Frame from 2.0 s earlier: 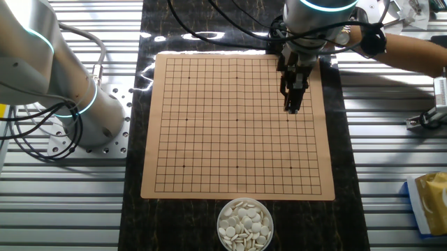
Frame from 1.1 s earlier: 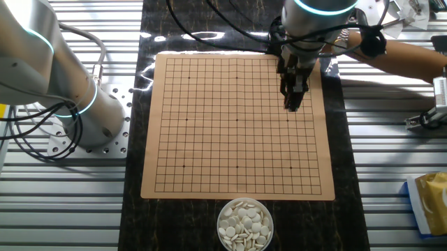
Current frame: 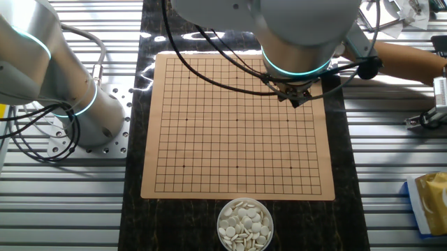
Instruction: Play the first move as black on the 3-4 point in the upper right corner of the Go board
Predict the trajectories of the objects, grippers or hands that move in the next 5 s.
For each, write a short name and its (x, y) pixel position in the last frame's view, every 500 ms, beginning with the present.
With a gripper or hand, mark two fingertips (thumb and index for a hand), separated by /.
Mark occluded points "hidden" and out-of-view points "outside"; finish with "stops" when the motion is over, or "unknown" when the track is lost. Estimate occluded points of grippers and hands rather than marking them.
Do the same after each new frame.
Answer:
human hand: (307, 54)/(296, 43) (309, 57)/(298, 47) (320, 60)/(309, 51) (340, 55)/(328, 48) outside outside outside outside outside outside outside
gripper: (285, 89)/(285, 89) (285, 88)/(285, 88) (284, 86)/(284, 86) (285, 86)/(285, 86) (290, 83)/(290, 83) (292, 80)/(292, 80) (290, 77)/(290, 77) (271, 61)/(271, 61) (266, 51)/(266, 51) (267, 49)/(267, 49) (280, 41)/(280, 41)

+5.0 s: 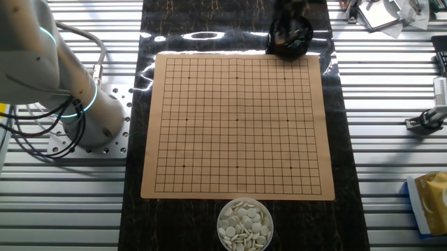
gripper: (280, 41)/(280, 41) (287, 35)/(287, 35) (288, 35)/(288, 35) (287, 35)/(287, 35) (286, 36)/(286, 36) (287, 36)/(287, 36) (287, 35)/(287, 35) (286, 34)/(288, 40) stops

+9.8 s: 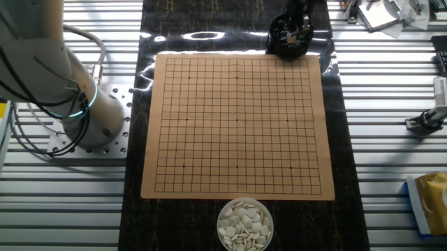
gripper: (290, 41)/(290, 41) (289, 41)/(289, 41) (288, 39)/(291, 44) (292, 30)/(296, 40) (293, 22)/(297, 32) (291, 19)/(295, 28) (291, 20)/(294, 25) (291, 20)/(293, 25) (289, 22)/(292, 30) stops

